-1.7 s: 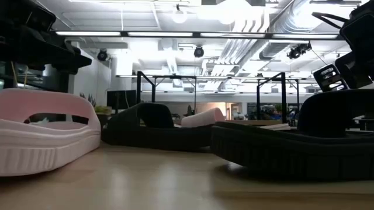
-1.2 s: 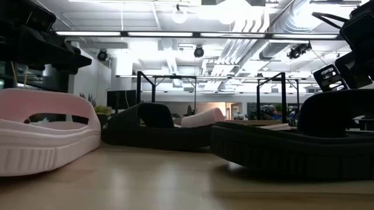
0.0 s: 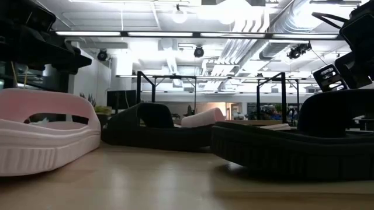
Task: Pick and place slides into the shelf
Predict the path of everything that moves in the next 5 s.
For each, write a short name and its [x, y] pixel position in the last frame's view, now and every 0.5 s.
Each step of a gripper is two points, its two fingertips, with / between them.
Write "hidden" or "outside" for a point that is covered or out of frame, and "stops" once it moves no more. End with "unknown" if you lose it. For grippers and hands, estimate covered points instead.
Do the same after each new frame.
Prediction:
robot's left gripper: [90, 54]/[74, 48] [90, 54]/[74, 48] [90, 54]/[74, 48] [93, 36]/[78, 28] [94, 36]/[80, 28] [95, 37]/[82, 29] [95, 41]/[83, 30] [97, 44]/[87, 33] [99, 53]/[91, 45] [102, 39]/[96, 31] [102, 26]/[100, 17]
robot's right gripper: outside/[354, 73] outside/[354, 73] outside/[354, 73] outside/[353, 73] outside/[354, 73] [373, 64]/[352, 73] [340, 80]/[324, 84] [338, 81]/[323, 85] [336, 82]/[321, 85] [337, 82]/[321, 84] [330, 69]/[317, 76]

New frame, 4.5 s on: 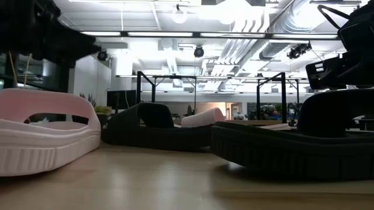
robot's left gripper: [102, 39]/[96, 31] [102, 26]/[100, 17] [101, 33]/[95, 17] [100, 34]/[91, 17] [99, 3]/outside outside outside outside outside outside outside
robot's right gripper: [337, 82]/[321, 84] [330, 69]/[317, 76] [319, 53]/[309, 64] [295, 58]/[290, 67] [288, 1]/[282, 11] outside outside outside [236, 4]/[235, 4] outside outside

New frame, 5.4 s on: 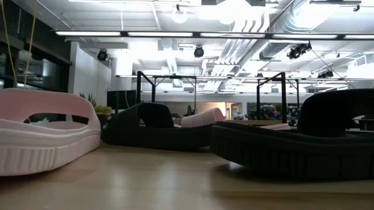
robot's left gripper: outside outside outside outside outside outside outside outside [140, 5]/outside [126, 23]/[108, 13] [119, 32]/[101, 22]
robot's right gripper: outside [296, 2]/[289, 11] [321, 24]/[315, 32] [336, 33]/[330, 41] [354, 20]/[348, 33] [371, 18]/[364, 36] outside outside/[294, 2] outside/[275, 5] [279, 21]/[288, 27] [300, 25]/[312, 30]

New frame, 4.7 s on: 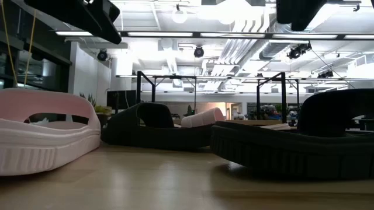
robot's left gripper: [120, 31]/[102, 21] [119, 32]/[102, 22] [119, 32]/[102, 22] [119, 32]/[102, 21] [119, 32]/[102, 22] [122, 28]/[106, 16] [140, 16]/outside stops
robot's right gripper: [287, 25]/[299, 30] [314, 42]/[325, 45] [320, 61]/[331, 62] [302, 68]/[311, 68] [257, 13]/[267, 19] outside outside outside outside outside outside

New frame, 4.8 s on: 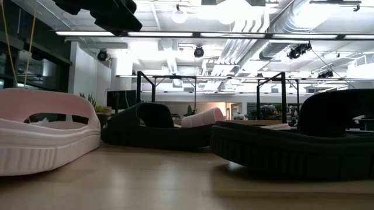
robot's left gripper: [141, 15]/outside [141, 15]/outside [141, 15]/outside [140, 16]/outside [144, 4]/outside outside [140, 4]/outside [138, 9]/[130, 2] stops
robot's right gripper: outside outside outside outside outside outside [300, 24]/[299, 33] [311, 58]/[311, 69] [347, 61]/[346, 77] outside outside

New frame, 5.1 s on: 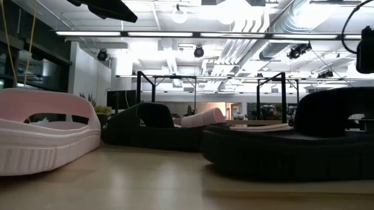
black slide sandal: [306, 143] [299, 143] [297, 143] [303, 130] [294, 78] [279, 25] [265, 1] [255, 0] [244, 0] [233, 0] [227, 0]
robot's left gripper: [137, 10]/[130, 2] [137, 10]/[130, 2] [137, 10]/[130, 2] [137, 10]/[129, 2] [142, 11]/[132, 7] [154, 10]/[142, 14] outside outside outside outside outside

